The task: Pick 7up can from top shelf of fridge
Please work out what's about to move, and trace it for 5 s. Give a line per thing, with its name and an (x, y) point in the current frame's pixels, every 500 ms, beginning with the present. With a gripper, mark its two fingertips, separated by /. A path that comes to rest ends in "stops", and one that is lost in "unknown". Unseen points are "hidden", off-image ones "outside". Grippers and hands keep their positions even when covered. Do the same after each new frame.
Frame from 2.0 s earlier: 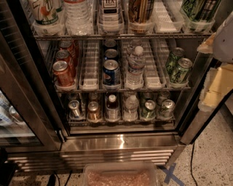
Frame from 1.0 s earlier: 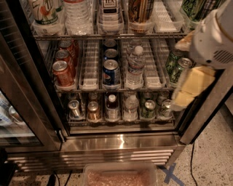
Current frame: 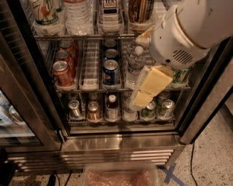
robot gripper with yellow fingers: (133, 109)/(137, 40) (110, 111)/(121, 38) (75, 99)/(98, 24) (42, 84)/(76, 8) (25, 76)/(64, 0) (8, 80)/(53, 9) (0, 77)/(50, 15) (0, 71)/(62, 21) (0, 65)/(73, 27) (0, 60)/(72, 24) (0, 55)/(71, 19)

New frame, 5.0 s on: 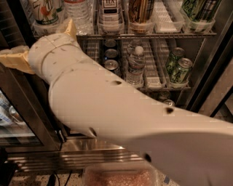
robot gripper with yellow fingers: (0, 55)/(71, 19) (1, 49)/(64, 11) (4, 39)/(53, 6) (10, 33)/(51, 6) (15, 27)/(48, 5) (19, 24)/(49, 7) (20, 21)/(48, 7) (20, 17)/(48, 4) (21, 13)/(51, 1) (24, 13)/(55, 1) (26, 11)/(57, 1)

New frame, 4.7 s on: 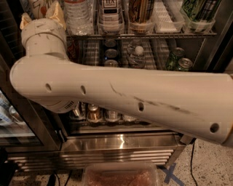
white 7up can: (44, 14) (44, 14) (44, 14) (44, 14) (44, 13) (43, 8) hidden hidden hidden (85, 21) (99, 35)
robot gripper with yellow fingers: (25, 13)/(56, 1) (27, 10)/(58, 0) (28, 9)/(58, 0) (29, 9)/(57, 0) (29, 8)/(56, 0) (28, 4)/(55, 0) (26, 0)/(54, 0) (27, 0)/(57, 0) (43, 4)/(72, 1) (69, 20)/(96, 13) (84, 36)/(110, 29)

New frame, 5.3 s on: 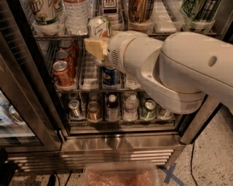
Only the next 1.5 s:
white 7up can: (101, 41) (108, 46) (109, 68) (109, 84)
robot gripper with yellow fingers: (86, 41)/(111, 34) (92, 47)/(119, 40) (95, 69)/(121, 61) (95, 85)/(121, 76)

